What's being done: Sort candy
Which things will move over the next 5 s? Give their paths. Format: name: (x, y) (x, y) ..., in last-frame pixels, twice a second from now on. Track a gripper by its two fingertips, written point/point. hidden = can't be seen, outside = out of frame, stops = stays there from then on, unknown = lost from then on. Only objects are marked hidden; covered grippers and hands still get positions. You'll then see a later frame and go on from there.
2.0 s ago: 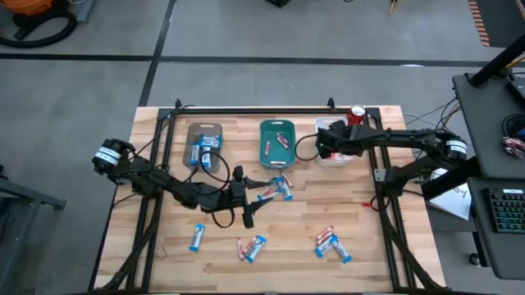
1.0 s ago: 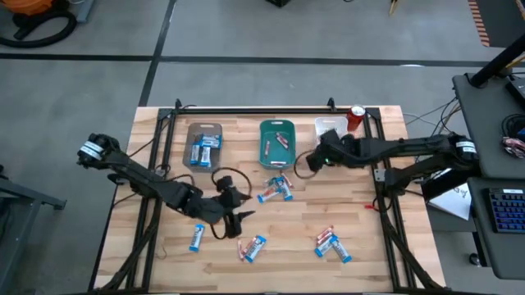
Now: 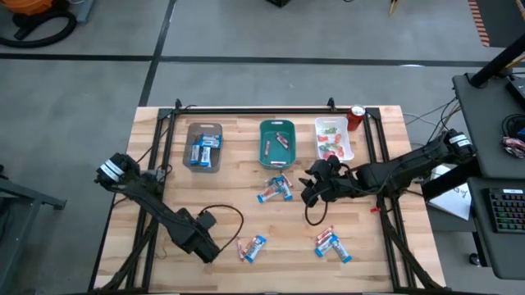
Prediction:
blue candy bar: hidden hidden hidden (214, 175) hidden hidden hidden (209, 137) stops
robot's left gripper: (193, 229)/(200, 238) (197, 232)/(201, 237) (207, 232)/(207, 232) (219, 178)/(220, 178) (205, 140)/(205, 140) (200, 135)/(203, 138) (210, 145)/(214, 150) (234, 191)/(236, 198) (239, 201)/(240, 208) (241, 201)/(243, 208) (245, 202)/(246, 209)
robot's right gripper: (300, 178)/(305, 172) (300, 178)/(305, 171) (301, 178)/(306, 171) (300, 178)/(305, 171) (300, 178)/(305, 172) (298, 181)/(304, 174) (296, 187)/(301, 181) (293, 204)/(298, 199) (296, 225)/(300, 219) (300, 225)/(304, 219) (294, 210)/(299, 204)

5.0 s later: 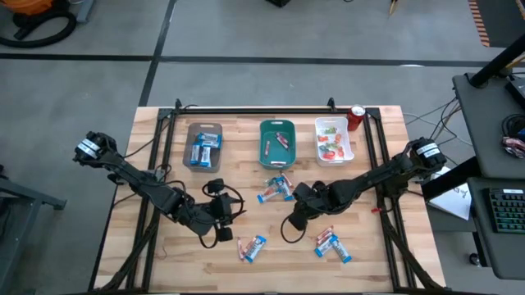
blue candy bar: (284, 188) (284, 188) (284, 188) (284, 188) (282, 188) (279, 188) (277, 187) (274, 189) (269, 191) (264, 193) (215, 162)
orange wrapped candy: (270, 191) (270, 191) (270, 191) (270, 191) (268, 192) (263, 195) (265, 205) stops
robot's left gripper: (245, 202)/(246, 209) (246, 201)/(247, 209) (246, 201)/(248, 209) (246, 201)/(248, 209) (245, 196)/(246, 204) (246, 201)/(248, 209) (247, 199)/(248, 206) (245, 190)/(248, 201) (258, 187)/(263, 200) (262, 193)/(262, 194) (226, 163)/(227, 164)
robot's right gripper: (294, 210)/(299, 204) (289, 198)/(294, 192) (285, 193)/(290, 186) (282, 194)/(288, 189) (285, 197)/(289, 193) (287, 197)/(287, 196) (284, 192)/(285, 192) (265, 195)/(265, 195) (264, 196)/(264, 196) (265, 197)/(265, 197) (265, 195)/(267, 190)

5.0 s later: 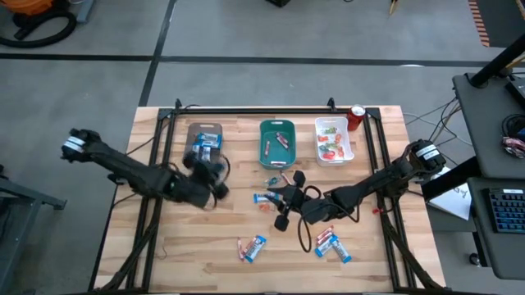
robot's left gripper: (226, 163)/(227, 164) (204, 149)/(205, 149) (209, 150)/(210, 152) (208, 146)/(211, 151) (224, 157)/(226, 162) (232, 177)/(233, 183) (237, 181)/(239, 187) stops
robot's right gripper: (265, 195)/(267, 190) (265, 195)/(268, 190) (269, 202)/(272, 194) (270, 205)/(273, 195) (271, 215)/(272, 205) (269, 211)/(270, 202) (269, 211)/(271, 204) (270, 209)/(270, 209) (268, 212)/(268, 212) (284, 187)/(284, 187) (335, 142)/(335, 142)

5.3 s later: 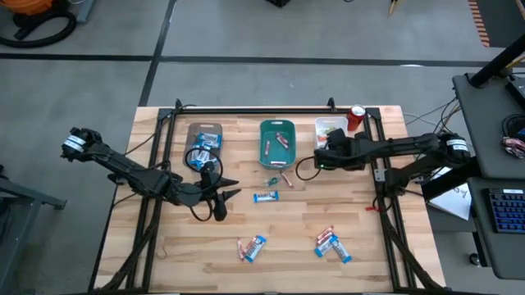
pink candy roll: (240, 250) (240, 250) (240, 250) (240, 250) (240, 250) (241, 250) (246, 227) (252, 189) (265, 148) hidden hidden
pink candy roll: (249, 247) (249, 247) (249, 247) (249, 247) (249, 247) (252, 241) (255, 237) stops
blue candy bar: (255, 248) (255, 248) (255, 248) (255, 248) (255, 248) (261, 241) (265, 237) stops
robot's left gripper: (239, 183)/(241, 189) (239, 184)/(241, 190) (234, 221)/(233, 228) (236, 243)/(234, 249) (243, 244)/(238, 254) (238, 244)/(237, 247) (232, 240)/(232, 240) (248, 199)/(248, 200) (258, 146)/(259, 147) (272, 142)/(272, 142) (270, 139)/(272, 144)
robot's right gripper: (335, 141)/(337, 140) (334, 141)/(337, 140) (316, 165)/(319, 162) (313, 184)/(315, 181) (311, 184)/(313, 182) (310, 185)/(312, 182) (311, 186)/(313, 184) (306, 187)/(308, 184) stops

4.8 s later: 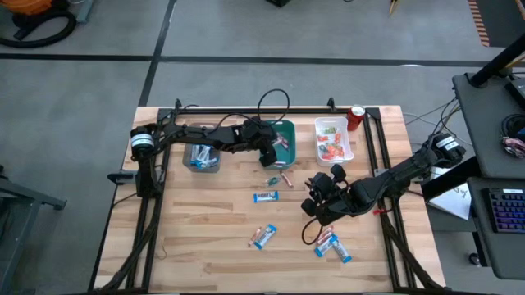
pink candy roll: (325, 233) (325, 233) (325, 233) (325, 233) hidden hidden hidden hidden (287, 159) (279, 138) (276, 141)
robot's left gripper: (271, 139)/(273, 143) (272, 144)/(274, 152) (269, 171)/(270, 179) (256, 195)/(257, 204) (246, 195)/(247, 205) stops
robot's right gripper: (306, 183)/(308, 180) (305, 187)/(307, 185) (306, 209)/(307, 206) (329, 230)/(329, 226) (330, 232)/(330, 229) (329, 232)/(329, 228) (327, 229)/(327, 227) (313, 207)/(313, 207) (283, 154)/(283, 153) (281, 134)/(281, 134) (276, 137)/(281, 132)

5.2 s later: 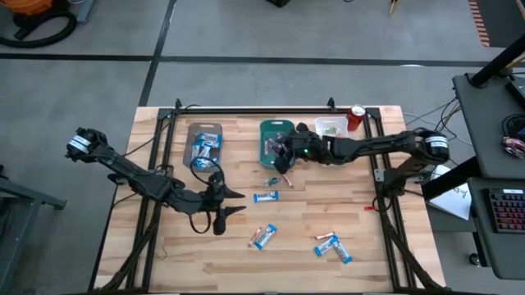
blue candy bar: (266, 197) (266, 197) (266, 197) (266, 197) (266, 197) (267, 197) (268, 198) (268, 202) (268, 200) (240, 170) (219, 147)
robot's left gripper: (245, 197)/(246, 206) (256, 206)/(257, 215) (258, 209)/(258, 217) (259, 198)/(260, 206) (263, 195)/(265, 205) (261, 193)/(264, 203) (261, 198)/(262, 202) (262, 200)/(263, 205) (264, 201)/(264, 206) (247, 179)/(249, 184) (210, 148)/(214, 150)
robot's right gripper: (272, 146)/(275, 140) (277, 186)/(278, 180) (289, 210)/(290, 203) (294, 205)/(296, 198) stops

